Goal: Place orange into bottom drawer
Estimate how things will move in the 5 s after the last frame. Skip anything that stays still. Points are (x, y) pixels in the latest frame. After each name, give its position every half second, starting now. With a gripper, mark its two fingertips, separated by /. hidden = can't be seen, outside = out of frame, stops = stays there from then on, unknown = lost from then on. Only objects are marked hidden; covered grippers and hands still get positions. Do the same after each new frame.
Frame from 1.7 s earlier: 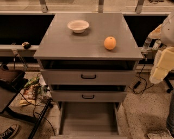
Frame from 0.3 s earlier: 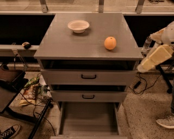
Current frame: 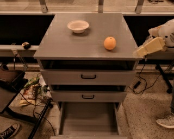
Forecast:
orange: (110, 43) (110, 43) (110, 43) (110, 43) (110, 43) (110, 43) (110, 43) (110, 42) (113, 38) (123, 50) (132, 62)
robot gripper: (135, 55)/(149, 31) (129, 50)/(142, 28) (122, 46)/(134, 26) (113, 46)/(123, 26) (108, 46)/(116, 28) (104, 46)/(110, 32) (101, 46)/(105, 36) (102, 44)/(106, 36) (104, 42)/(108, 33) (112, 54)/(117, 43) (121, 67)/(126, 54)

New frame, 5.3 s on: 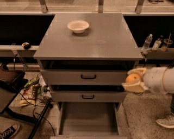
orange: (133, 81) (134, 91) (132, 94) (117, 105) (105, 116) (98, 118) (98, 117) (99, 113) (100, 109) (100, 109) (97, 113)
robot gripper: (122, 85)/(128, 72) (123, 93)/(129, 82) (121, 96)/(127, 85) (108, 107)/(114, 98) (96, 116)/(102, 109) (91, 118)/(96, 111) (91, 118)/(96, 111) (92, 113)/(97, 107) (94, 110)/(99, 104) (94, 110)/(99, 104) (91, 114)/(96, 108)

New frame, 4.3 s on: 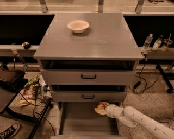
orange: (101, 108) (98, 112) (95, 115) (93, 118) (92, 118) (92, 119) (92, 119) stops
robot gripper: (95, 109)/(100, 103) (92, 113)/(97, 107) (90, 117)/(94, 111) (88, 120)/(92, 114) (87, 120)/(91, 114) (87, 120)/(91, 114) (87, 123)/(93, 113) (87, 126)/(97, 111) (91, 131)/(102, 113) (100, 137)/(109, 117) (107, 138)/(116, 120)

